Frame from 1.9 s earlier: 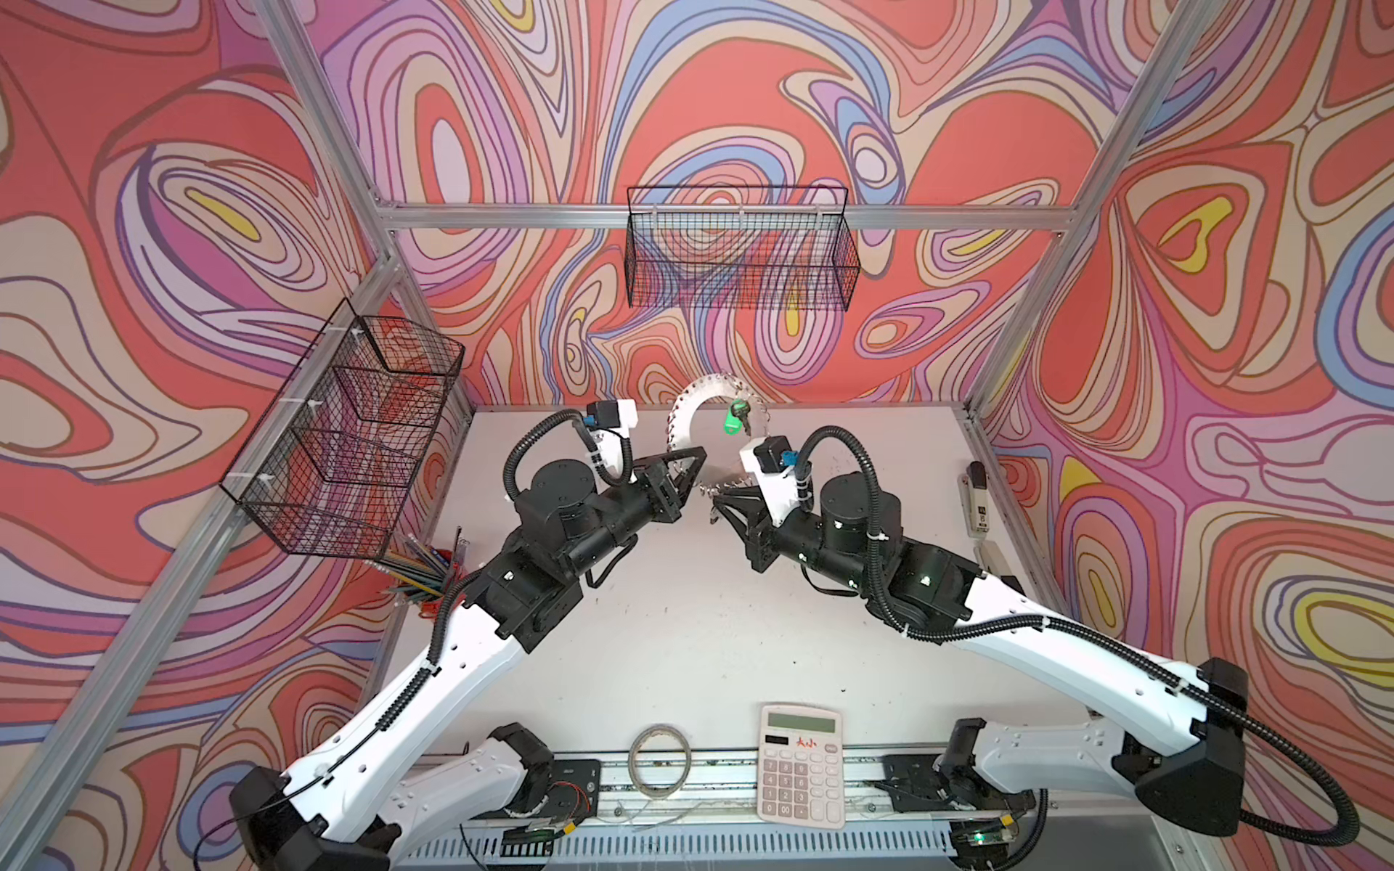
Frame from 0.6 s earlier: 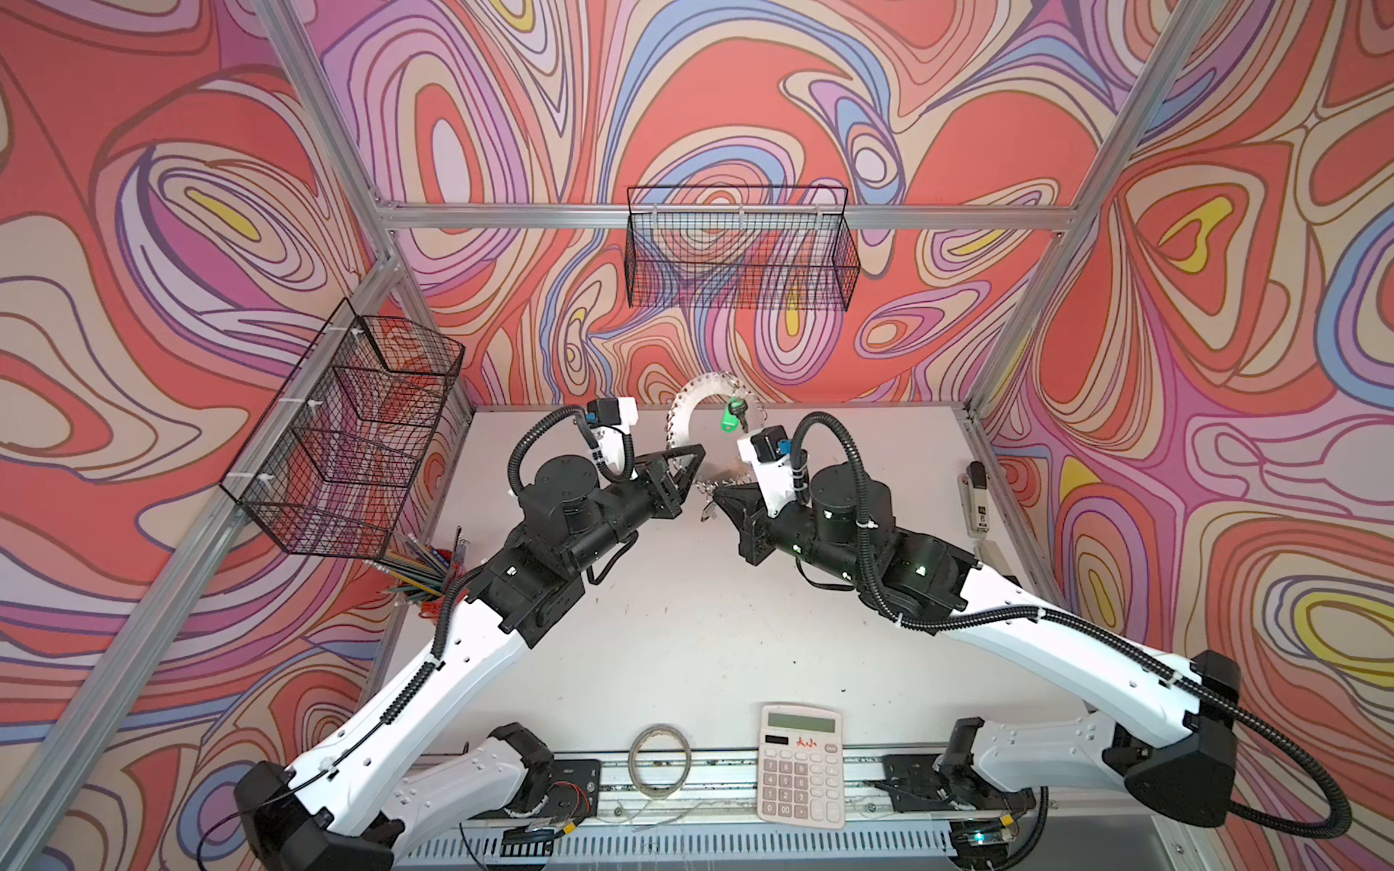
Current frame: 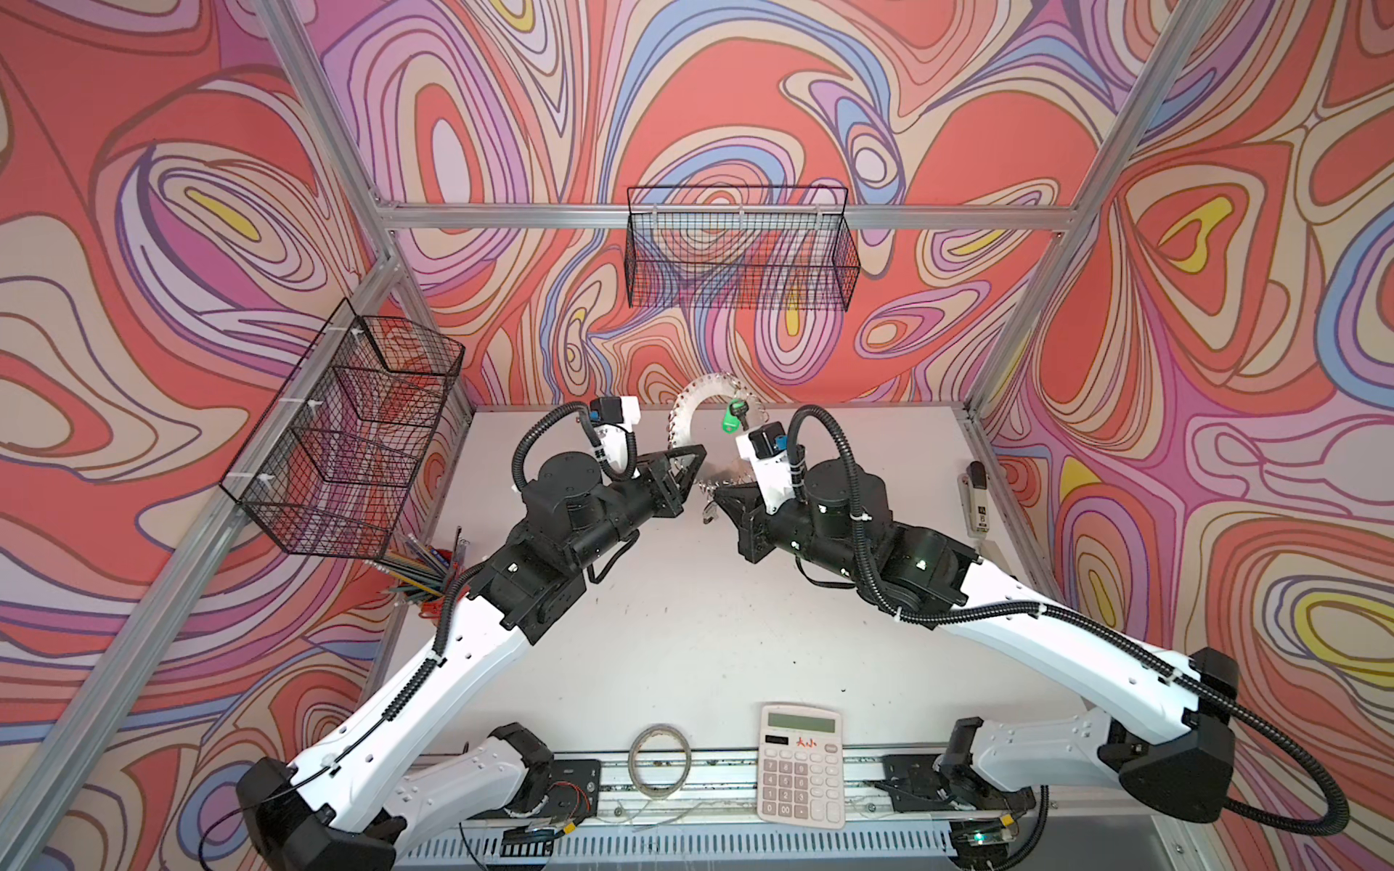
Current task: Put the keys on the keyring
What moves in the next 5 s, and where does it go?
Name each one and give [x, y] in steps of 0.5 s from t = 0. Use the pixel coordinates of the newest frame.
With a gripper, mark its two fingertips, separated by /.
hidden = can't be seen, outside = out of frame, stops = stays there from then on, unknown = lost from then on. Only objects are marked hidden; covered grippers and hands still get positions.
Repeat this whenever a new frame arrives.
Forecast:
large metal keyring disc with small rings: [714, 431] [721, 458] [727, 518] [725, 565] [726, 560] [738, 542] [744, 547] stops
key with green tag: [734, 416] [739, 444] [756, 537] [753, 615] [736, 618] hidden [749, 583] [727, 602] [730, 603] [736, 592] [741, 601]
robot's left gripper: [702, 452]/[704, 451] [704, 477]/[706, 477] [712, 504]/[723, 503] [707, 522]/[722, 517] [720, 526]/[733, 524] [736, 564]/[753, 568] [731, 542]/[755, 551] [737, 531]/[758, 542] [740, 539]/[744, 541] stops
robot's right gripper: [716, 493]/[716, 493] [718, 521]/[718, 521] [730, 527]/[730, 527] [737, 532]/[737, 532] [747, 529]/[747, 529] stops

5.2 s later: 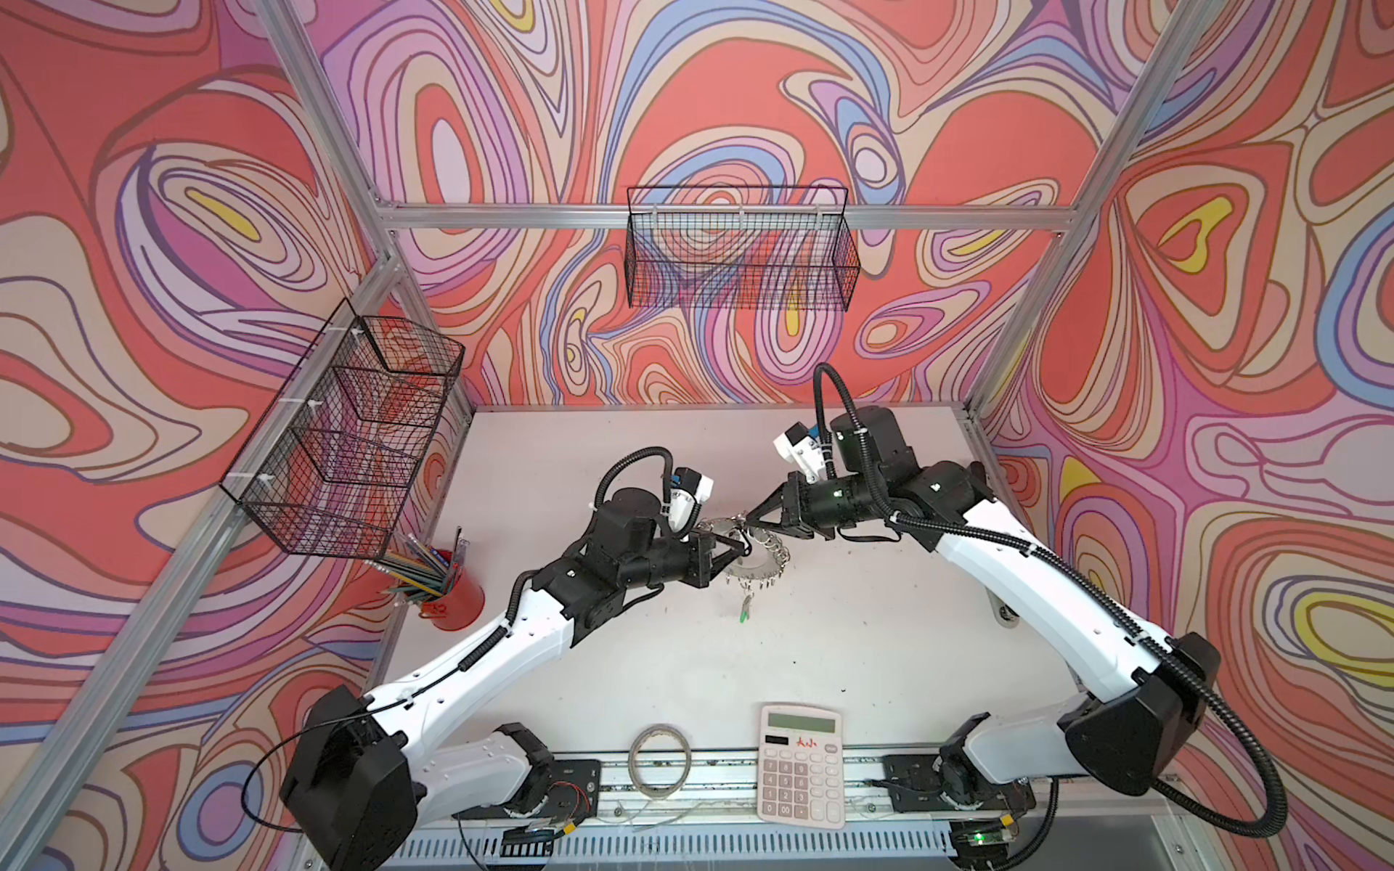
large metal keyring disc with small rings: [749, 553] [745, 548] [745, 547] [750, 547] [752, 546] [751, 546] [749, 551] [746, 549] [752, 540] [759, 535] [764, 527]
key with green tag: [745, 608] [742, 603] hidden hidden hidden hidden hidden hidden hidden [754, 571] [760, 562]
robot's left gripper: [740, 547]/[741, 547] [734, 543]/[735, 543] [712, 547]/[726, 551] [735, 529]/[742, 534] [731, 522]/[741, 532] [735, 512]/[744, 521] [735, 510]/[742, 516] [738, 511]/[738, 511] [748, 507]/[748, 507] [748, 517]/[748, 517] [755, 489]/[755, 489]
robot's right gripper: [749, 519]/[749, 519] [748, 516]/[748, 516] [747, 512]/[747, 512] [744, 508]/[744, 508] [740, 509]/[740, 509] [738, 508]/[738, 508] [738, 508]/[738, 508] [737, 509]/[737, 509] [742, 491]/[752, 498] [778, 484]/[797, 485] [762, 514]/[790, 498]

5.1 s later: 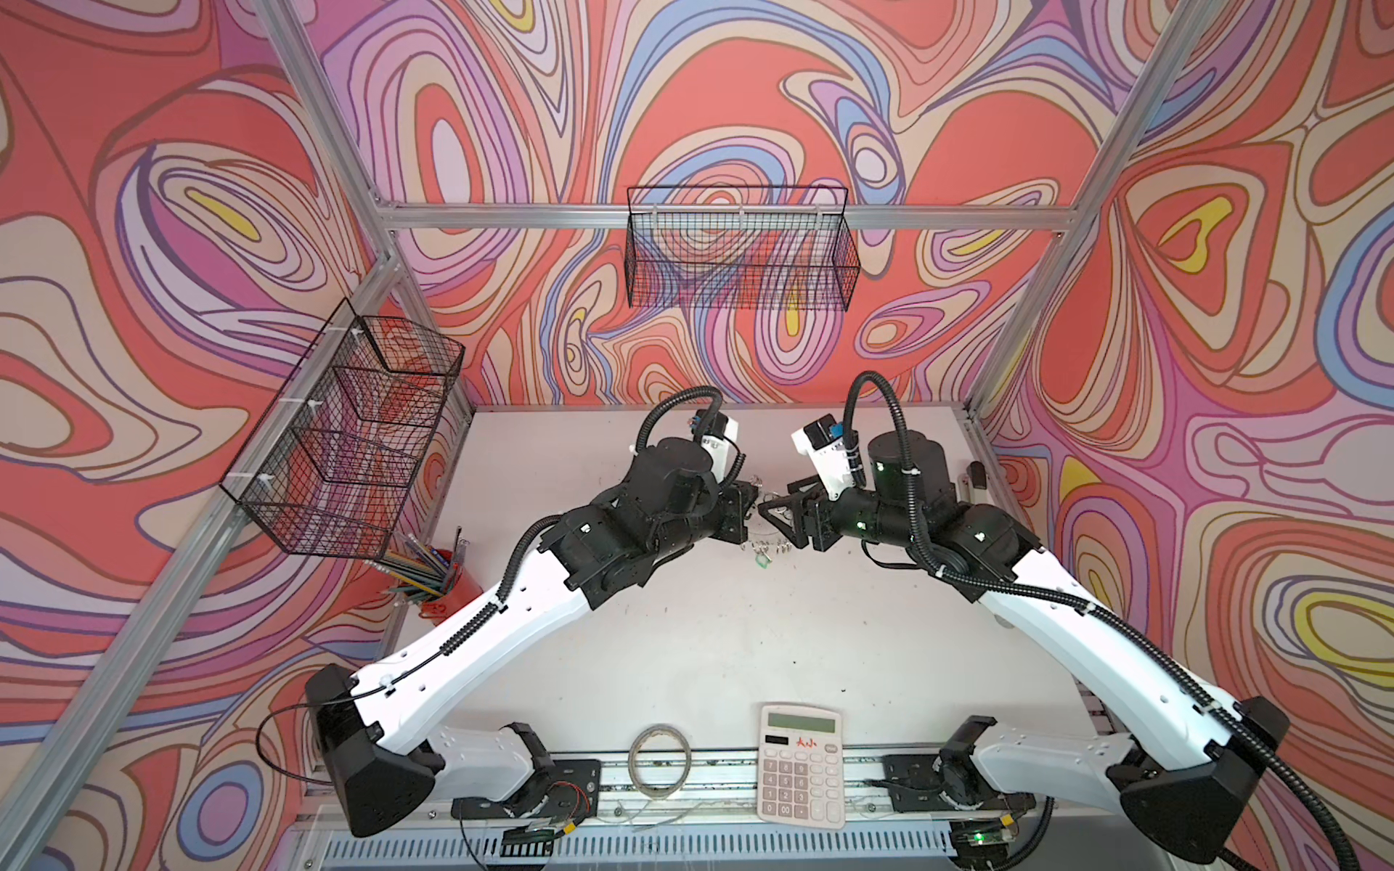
robot's right gripper: [760, 509]/[787, 491] [749, 515]/[773, 490] [749, 523]/[773, 496] [743, 511]/[754, 497] [754, 498]/[754, 498] [756, 498]/[757, 498] [756, 497]/[757, 497] [757, 497]/[757, 497] [756, 497]/[756, 497] [752, 497]/[752, 497] [743, 511]/[743, 511]

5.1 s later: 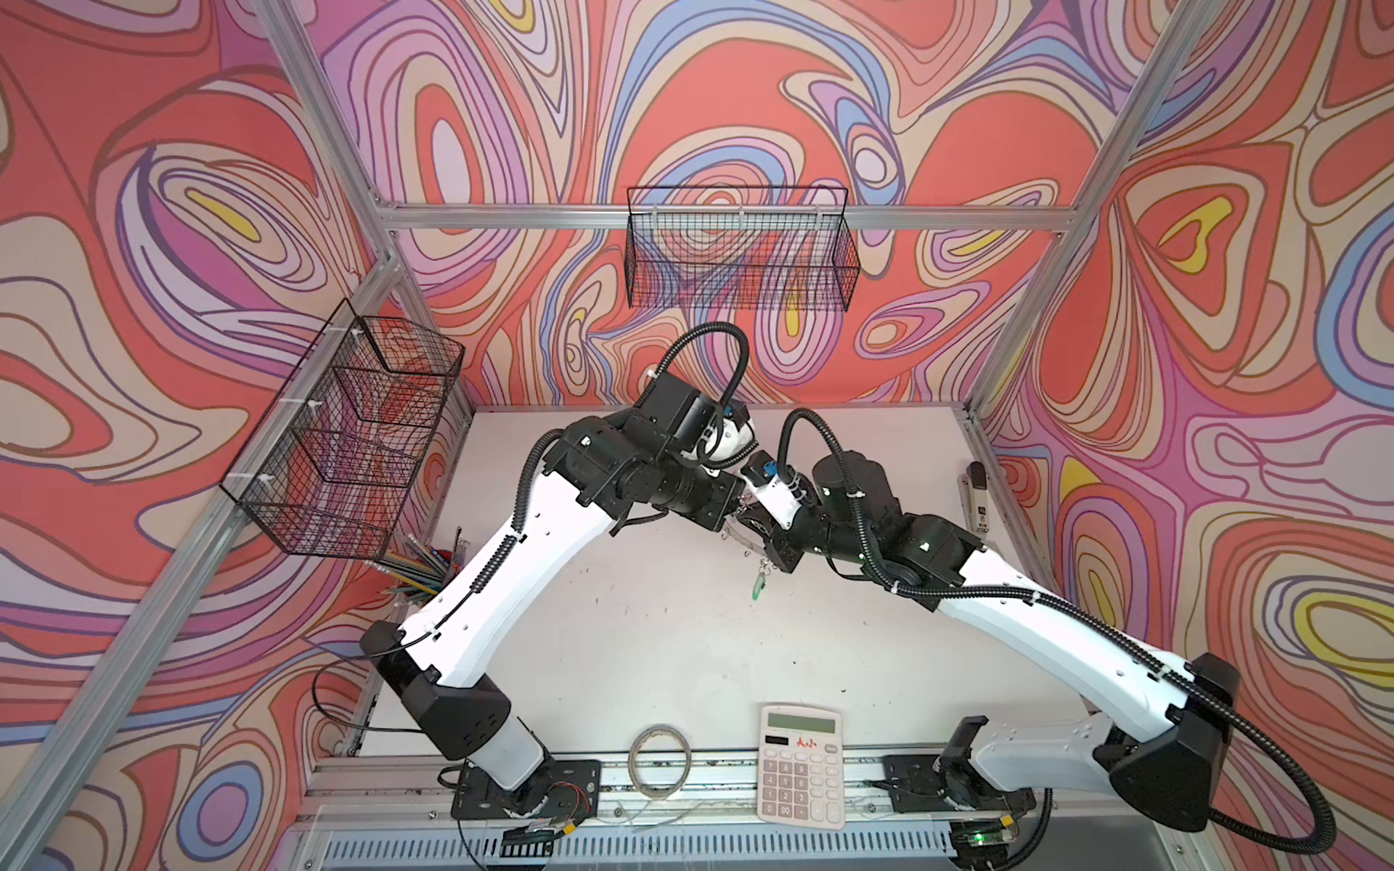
large metal keyring disc with small rings: [754, 536] [738, 549] [738, 557] [732, 555] [730, 560] [730, 560] [729, 563] [728, 564] [733, 555] [740, 550] [735, 567]
key with green tag: [758, 586] [743, 599] [732, 608] [721, 608] [725, 610] [732, 613] [728, 615] [729, 616] [736, 603] [742, 593] [734, 611]
robot's left gripper: [733, 506]/[733, 506] [714, 521]/[722, 525] [699, 523]/[713, 527] [710, 509]/[722, 512] [704, 506]/[717, 510] [710, 517]/[724, 523] [715, 516]/[725, 521] [717, 519]/[723, 522] [719, 514]/[719, 514] [720, 525]/[720, 525] [712, 539]/[712, 539]
robot's right gripper: [741, 514]/[741, 514] [725, 530]/[726, 530] [725, 537]/[726, 537] [719, 531]/[719, 531] [718, 533]/[718, 533] [716, 533]/[716, 533] [714, 537]/[714, 537] [714, 537]/[714, 537] [715, 529]/[715, 529] [728, 534]/[728, 534] [722, 554]/[722, 553]

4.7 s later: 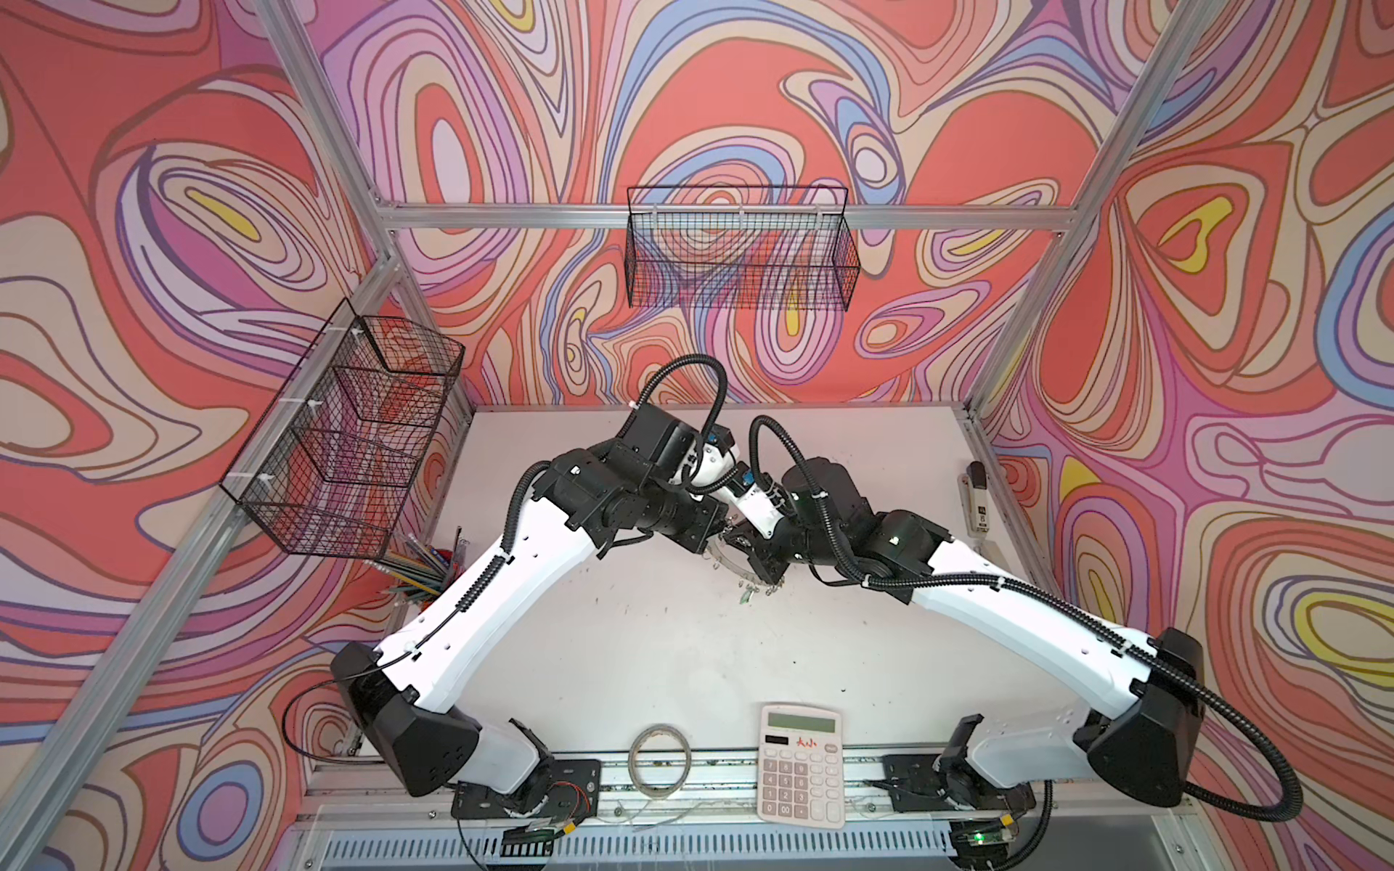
large metal keyring disc with small rings: [743, 553] [728, 579] [728, 571] [721, 571] [721, 571] [718, 557] [721, 542] [728, 532] stops
key with green tag: [745, 594] [725, 625] [721, 623] [714, 623] [727, 621] [729, 601] [731, 584] stops
robot's left gripper: [720, 527]/[720, 527] [707, 546]/[710, 547] [685, 544]/[701, 549] [700, 524]/[713, 526] [713, 522]/[717, 522] [713, 511]/[713, 511] [716, 491]/[716, 491] [726, 482]/[726, 482] stops
robot's right gripper: [729, 536]/[730, 536] [714, 561]/[714, 561] [714, 546]/[714, 546] [709, 543]/[709, 543] [709, 543]/[709, 543] [710, 540]/[724, 527] [728, 509]/[752, 488] [718, 507]/[749, 481] [714, 498]/[741, 479] [720, 497]/[734, 486] [726, 502]/[729, 500]

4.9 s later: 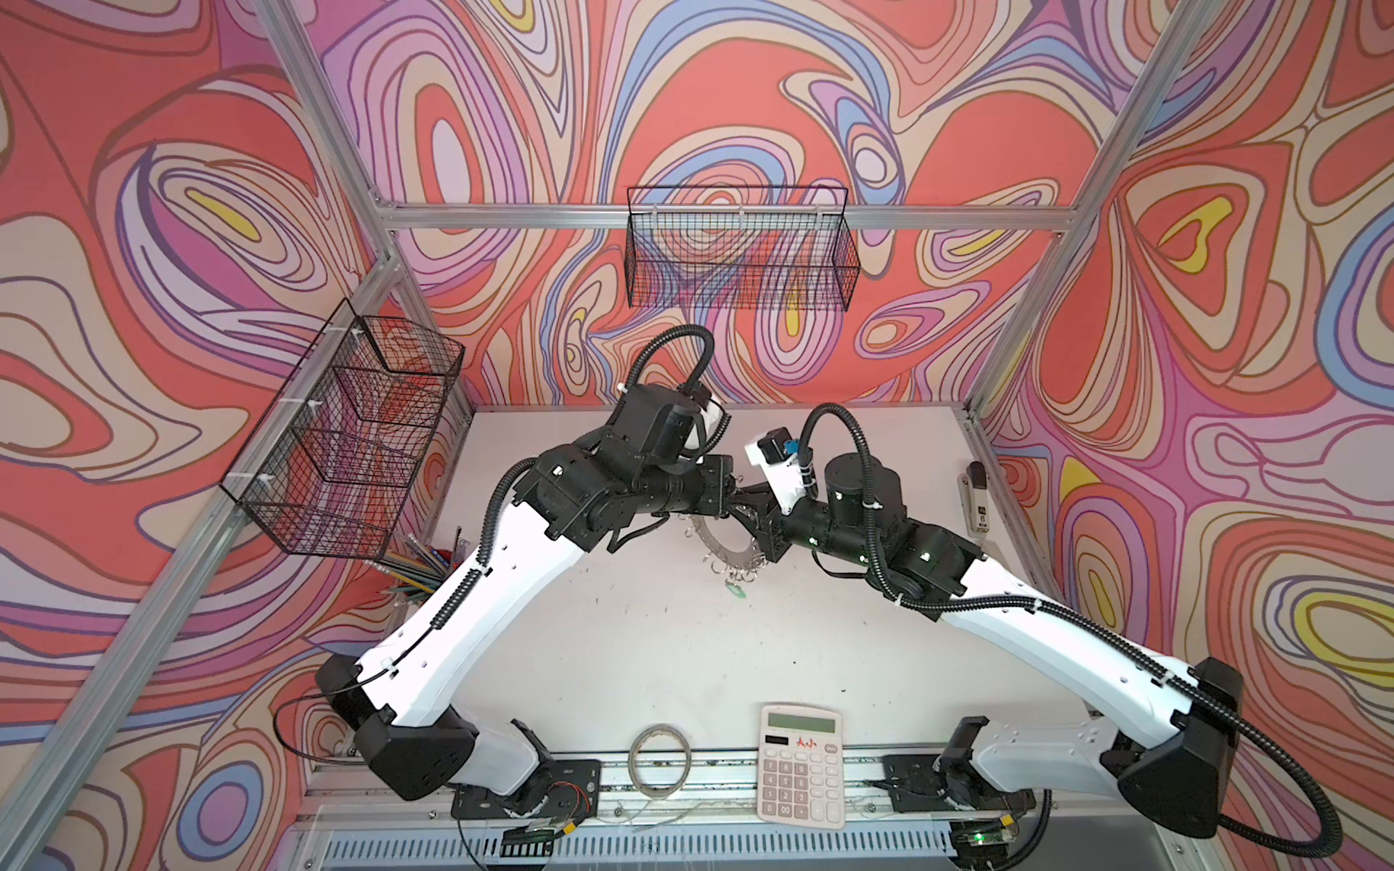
large metal keyring disc with small rings: [730, 531] [728, 534] [728, 541] [728, 543] [729, 540] [730, 540] [735, 538] [742, 538] [737, 546] [726, 561] [727, 563]
robot's left gripper: [732, 483]/[732, 483] [732, 493]/[732, 493] [727, 499]/[727, 499] [699, 494]/[719, 501] [713, 499]/[726, 502] [727, 497]/[736, 499] [730, 496]/[730, 496] [726, 511]/[726, 511] [719, 524]/[719, 524] [709, 543]/[709, 543] [697, 540]/[709, 549]
robot's right gripper: [725, 501]/[729, 496] [730, 508]/[730, 508] [723, 513]/[723, 513] [725, 518]/[725, 518] [726, 508]/[727, 508] [725, 508]/[725, 508] [727, 505]/[727, 505] [736, 510]/[737, 509] [728, 525]/[728, 525] [718, 545]/[718, 545] [722, 535]/[723, 535]

